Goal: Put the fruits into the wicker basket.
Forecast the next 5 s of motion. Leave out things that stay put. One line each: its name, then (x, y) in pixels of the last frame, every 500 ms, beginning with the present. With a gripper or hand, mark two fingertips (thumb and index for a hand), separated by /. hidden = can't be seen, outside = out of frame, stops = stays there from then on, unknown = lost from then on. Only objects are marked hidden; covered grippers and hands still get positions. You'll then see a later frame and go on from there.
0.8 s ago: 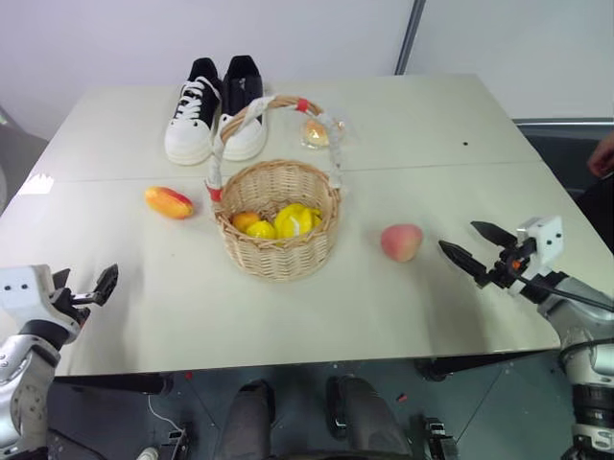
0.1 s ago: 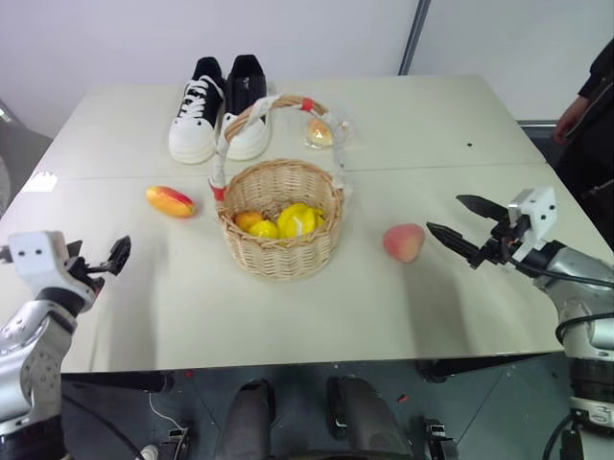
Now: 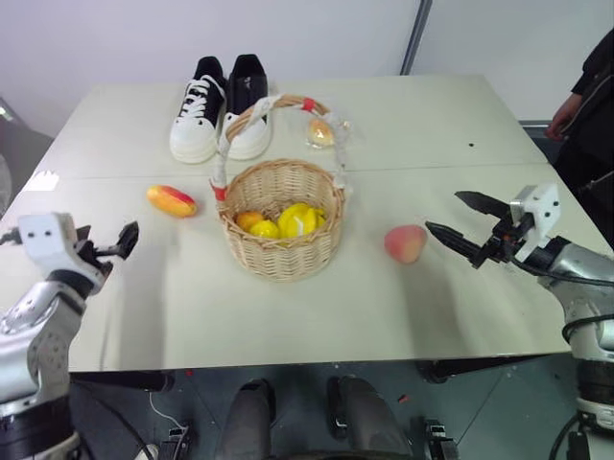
red and yellow mango: (170, 202) (170, 202) (170, 202) (150, 192) (144, 187) (195, 195) (272, 204) stops
pink peach: (403, 242) (403, 242) hidden (403, 242) (403, 242) (403, 242) (403, 242) (406, 241) (397, 228) (322, 188) (289, 213)
left gripper: (90, 225)/(136, 221) (132, 188)/(170, 178) (151, 191)/(184, 190) (136, 189)/(169, 195) (129, 191)/(167, 199) (183, 188)/(218, 206) (263, 180)/(291, 213) (285, 208)/(306, 254) (255, 219)/(277, 264) (218, 211)/(245, 248) (211, 203)/(242, 235)
right gripper: (424, 222)/(454, 193) (373, 235)/(390, 178) (328, 250)/(342, 188) (309, 259)/(322, 195) (328, 248)/(343, 190) (354, 240)/(372, 189) (374, 240)/(396, 196) (387, 242)/(414, 213) (378, 232)/(399, 204) (300, 191)/(322, 165) (309, 200)/(336, 165)
human hand: (552, 137)/(546, 132) (541, 136)/(535, 132) (543, 142)/(539, 138) (558, 154)/(553, 151) (590, 176)/(584, 172) (600, 181)/(593, 176) (592, 171)/(584, 167) (587, 166)/(579, 161) (583, 161)/(574, 156) (585, 161)/(577, 156) (578, 159)/(569, 154)

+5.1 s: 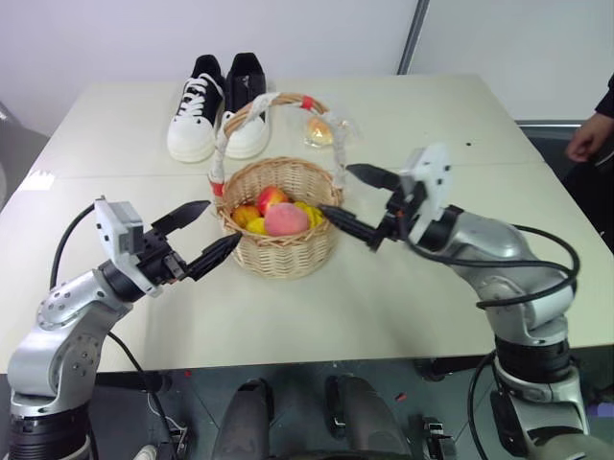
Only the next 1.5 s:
red and yellow mango: (274, 202) (275, 205) (337, 183) (417, 165)
pink peach: (286, 221) (292, 224) (347, 206) (418, 185)
wicker basket: (280, 204) (285, 205) (352, 181) (433, 164)
small orange fruit: (248, 222) (250, 223) (312, 194) (390, 170)
yellow lemon: (263, 232) (266, 233) (323, 206) (396, 181)
yellow bell pepper: (298, 222) (305, 223) (363, 203) (435, 189)
right gripper: (318, 205)/(345, 168) (331, 173)/(349, 161) (405, 150)/(423, 148) (489, 150)/(517, 148)
human hand: (576, 158)/(566, 153) (579, 162)/(570, 157) (587, 161)/(578, 157) (594, 155)/(586, 152)

